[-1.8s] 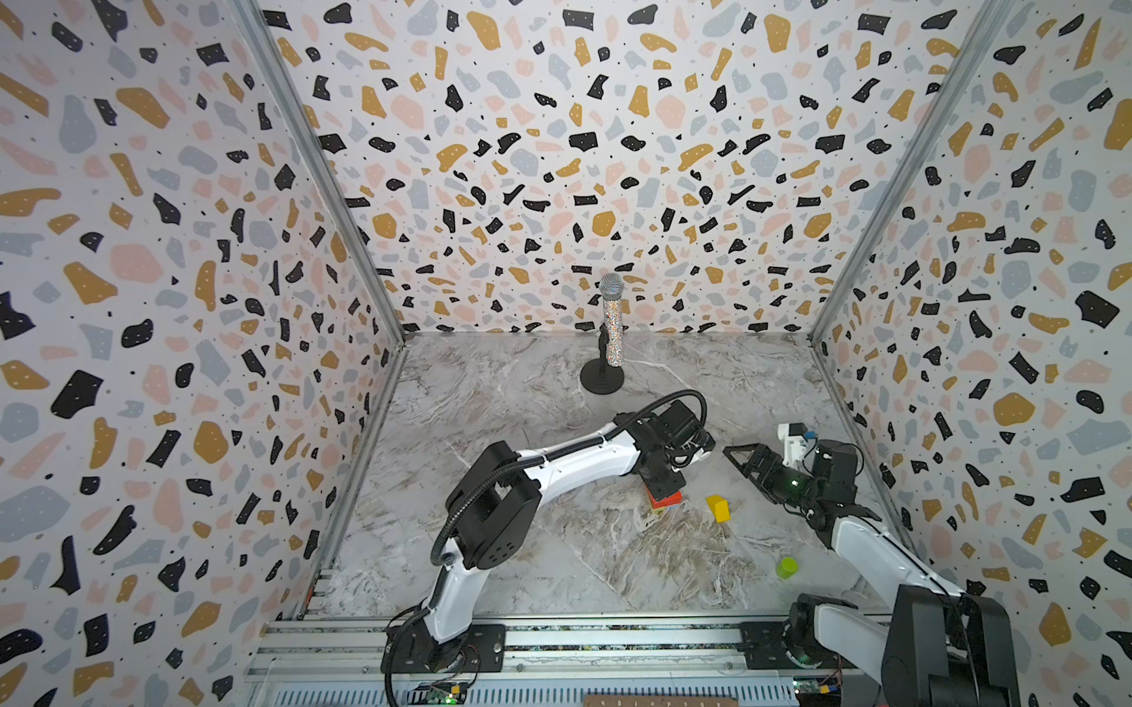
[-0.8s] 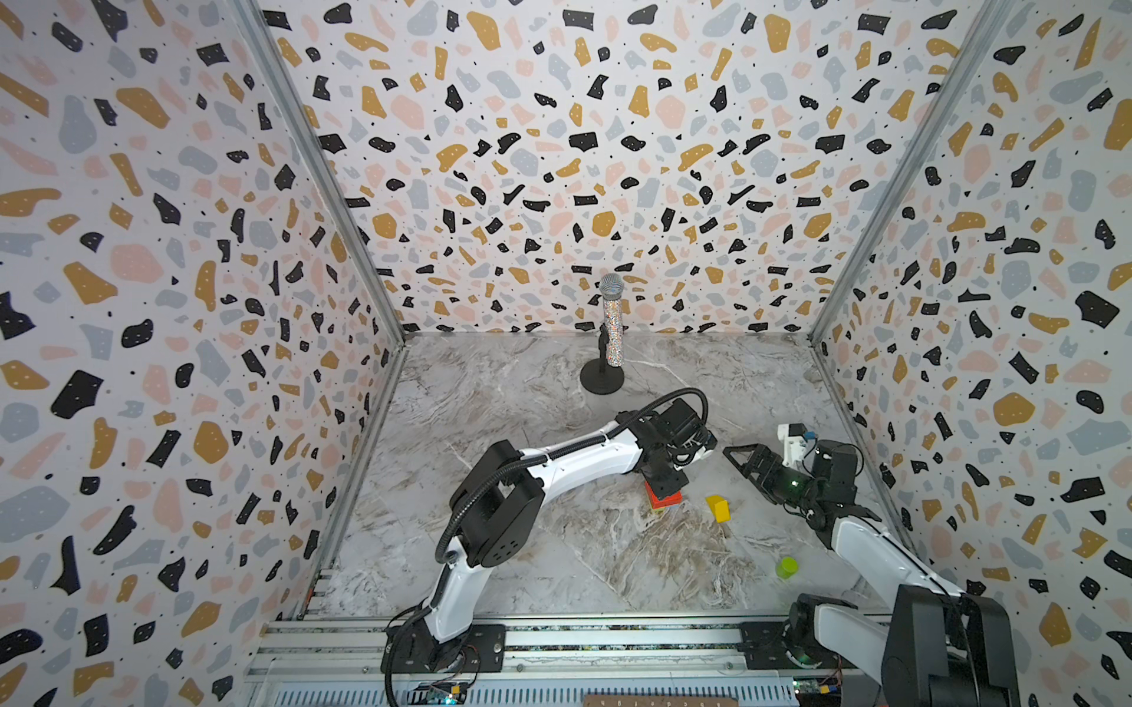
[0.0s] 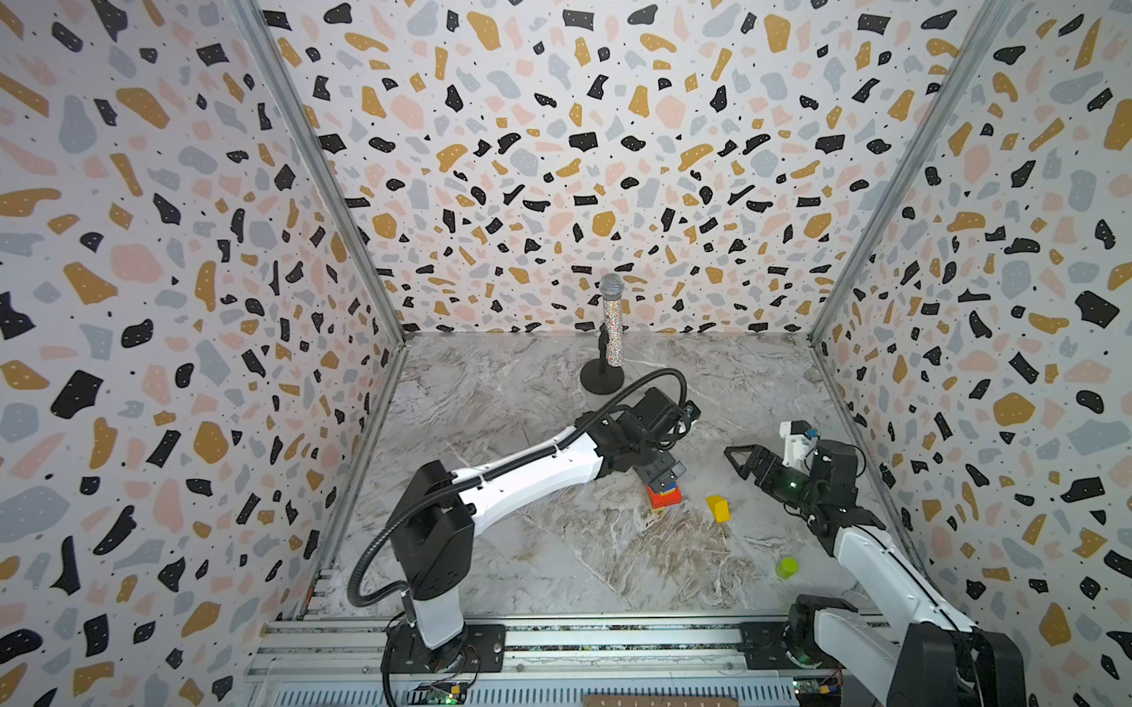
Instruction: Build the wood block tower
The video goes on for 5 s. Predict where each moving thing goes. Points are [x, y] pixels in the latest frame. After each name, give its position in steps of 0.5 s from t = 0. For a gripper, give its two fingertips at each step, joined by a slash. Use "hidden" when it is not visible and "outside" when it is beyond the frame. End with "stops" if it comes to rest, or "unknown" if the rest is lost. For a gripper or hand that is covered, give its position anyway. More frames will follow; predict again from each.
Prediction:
robot's left gripper: [641, 430]/[671, 466] [570, 430]/[613, 448] [530, 452]/[577, 459] [521, 470]/[567, 472] [524, 468]/[569, 468] [523, 468]/[568, 467] [525, 469]/[569, 469] [525, 471]/[569, 470] [527, 471]/[571, 470] [531, 467]/[575, 467] [539, 474]/[584, 476]
robot's right gripper: [726, 450]/[750, 467] [698, 436]/[722, 441] [642, 419]/[665, 415] [621, 427]/[644, 421] [619, 427]/[639, 421] [620, 430]/[637, 425] [621, 428]/[635, 425] [622, 429]/[634, 426] [619, 425]/[631, 421] [625, 420]/[637, 416] [642, 446]/[654, 441]

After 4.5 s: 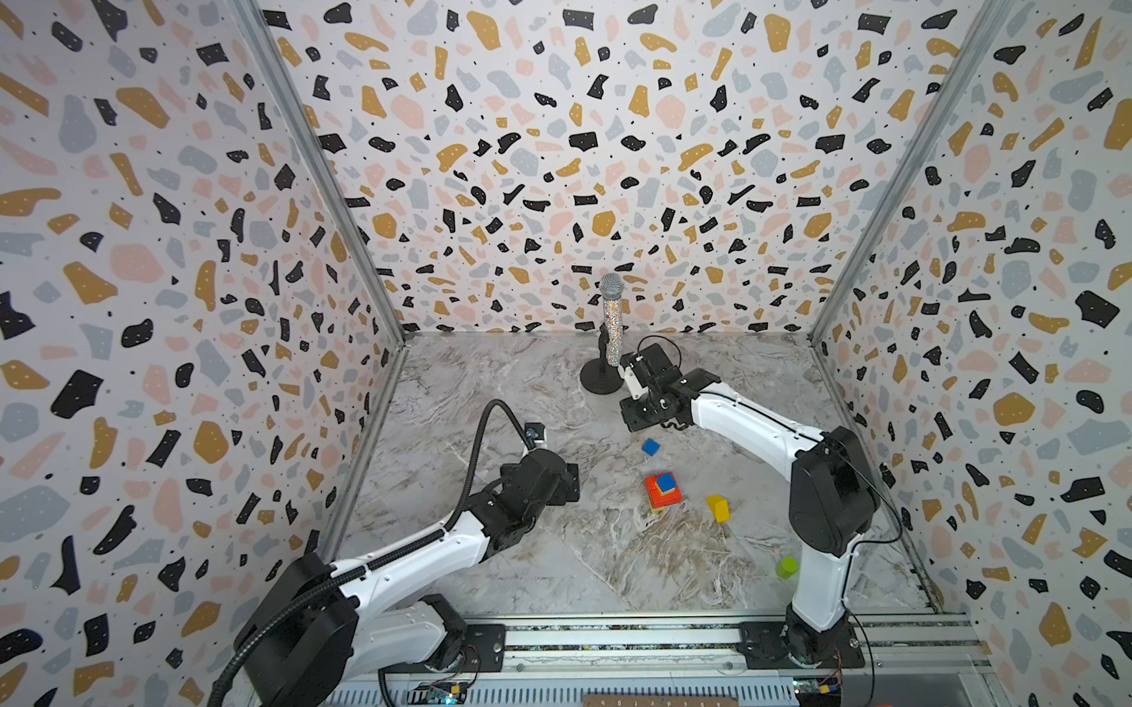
robot's left gripper: [530, 467]/[574, 467] [539, 474]/[584, 476] [542, 477]/[586, 479] [545, 478]/[589, 480] [547, 479]/[591, 481] [548, 479]/[592, 481] [548, 479]/[592, 481] [548, 479]/[592, 481] [546, 479]/[591, 481] [542, 473]/[587, 475] [535, 479]/[580, 482]
robot's right gripper: [624, 419]/[636, 414] [641, 444]/[653, 439] [651, 464]/[663, 458] [659, 478]/[672, 472] [661, 481]/[674, 474] [660, 480]/[672, 474] [659, 481]/[672, 475] [658, 483]/[673, 476] [654, 477]/[673, 468] [643, 459]/[661, 450] [642, 453]/[659, 445]

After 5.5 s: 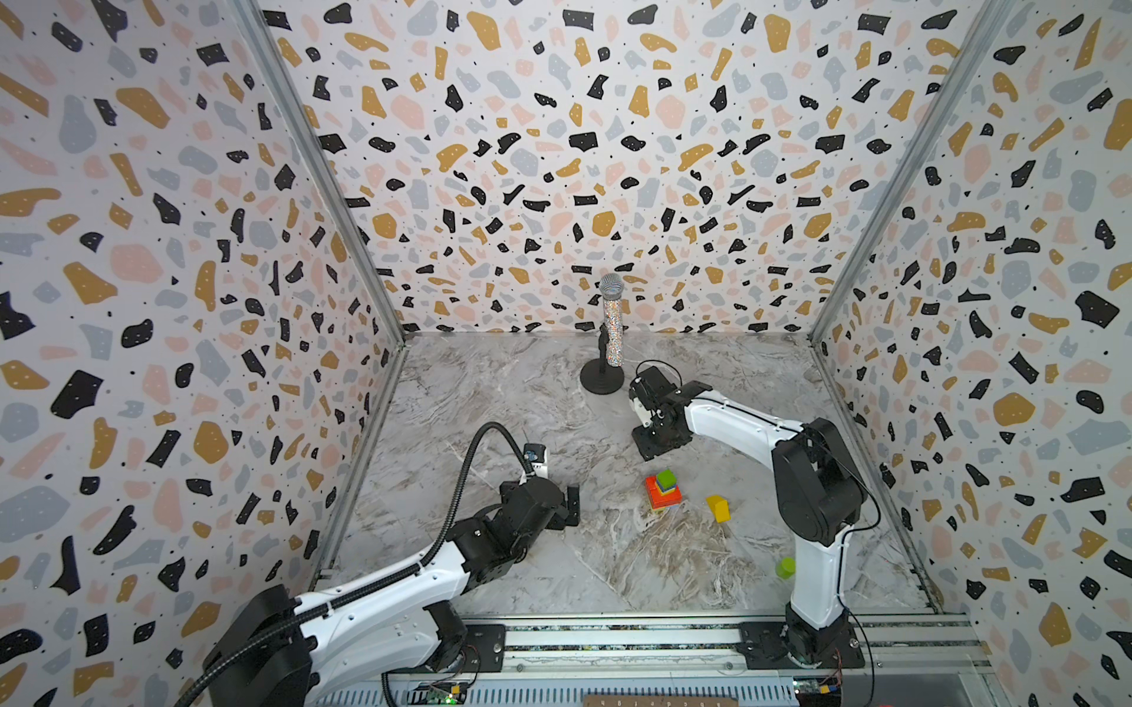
robot's right gripper: [641, 452]/[661, 444] [644, 446]/[664, 438] [643, 447]/[662, 440] [645, 449]/[659, 443] [646, 448]/[657, 444] [642, 427]/[653, 422] [651, 428]/[664, 422] [659, 460]/[671, 454] [656, 472]/[668, 465] stops

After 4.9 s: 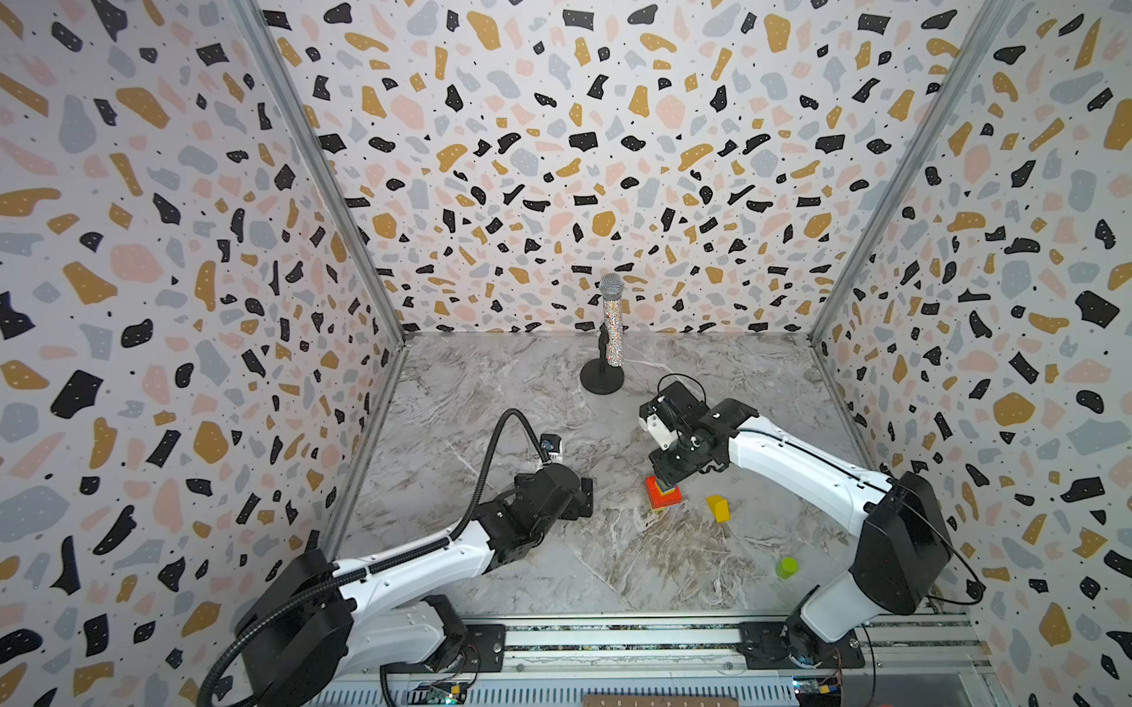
robot's right gripper: [657, 475]/[669, 468] [659, 475]/[671, 468] [658, 476]/[670, 469] [658, 476]/[670, 469] [657, 479]/[672, 470] [656, 480]/[674, 469] [657, 467]/[677, 456] [697, 448]/[719, 442] [711, 473]/[733, 469] [710, 484]/[733, 484] [707, 504]/[735, 509]

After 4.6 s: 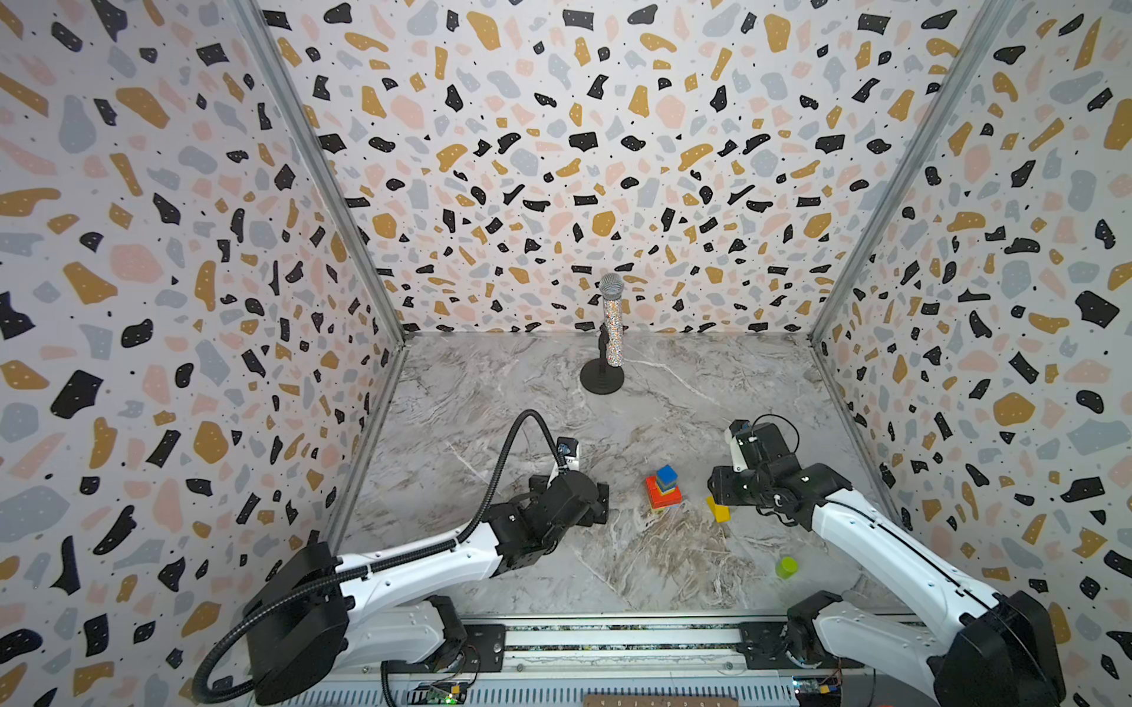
yellow block: [718, 509] hidden hidden [718, 509] [712, 491] [705, 469] [698, 446] [678, 453] [669, 462] stops
robot's left gripper: [560, 479]/[605, 485] [556, 486]/[601, 492] [556, 488]/[600, 494] [556, 490]/[600, 496] [558, 488]/[602, 495] [558, 487]/[602, 493] [552, 479]/[597, 484] [542, 462]/[586, 463] stops
robot's right gripper: [709, 485]/[732, 486] [707, 503]/[735, 509] [704, 507]/[731, 512] [708, 505]/[726, 507] [707, 497]/[721, 499] [706, 480]/[720, 481] [695, 440]/[709, 439] [670, 449]/[683, 445] [664, 460]/[677, 454] stops

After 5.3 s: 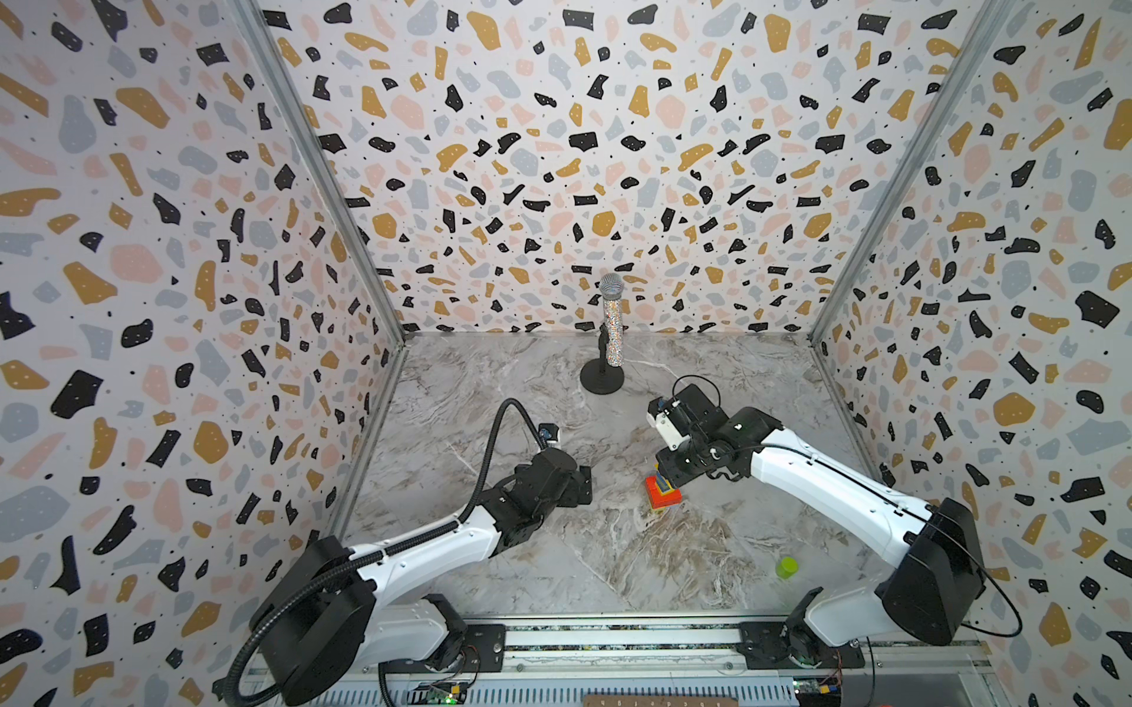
yellow block: hidden hidden hidden hidden [720, 442] [738, 490] stops
robot's left gripper: [544, 469]/[588, 470] [546, 469]/[589, 469] [547, 468]/[590, 469] [546, 468]/[589, 469] [546, 468]/[589, 469] [540, 480]/[582, 481] [542, 482]/[584, 484] [546, 494]/[586, 497] [550, 495]/[589, 498] [548, 496]/[588, 499] [564, 500]/[603, 512]
robot's right gripper: [661, 472]/[673, 465] [662, 473]/[674, 466] [661, 474]/[674, 468] [661, 474]/[673, 467] [714, 438]/[728, 438] [732, 481]/[746, 484] [736, 489]/[765, 498] [773, 527]/[798, 550] [767, 534]/[798, 558] [763, 530]/[793, 556] [772, 471]/[799, 498]

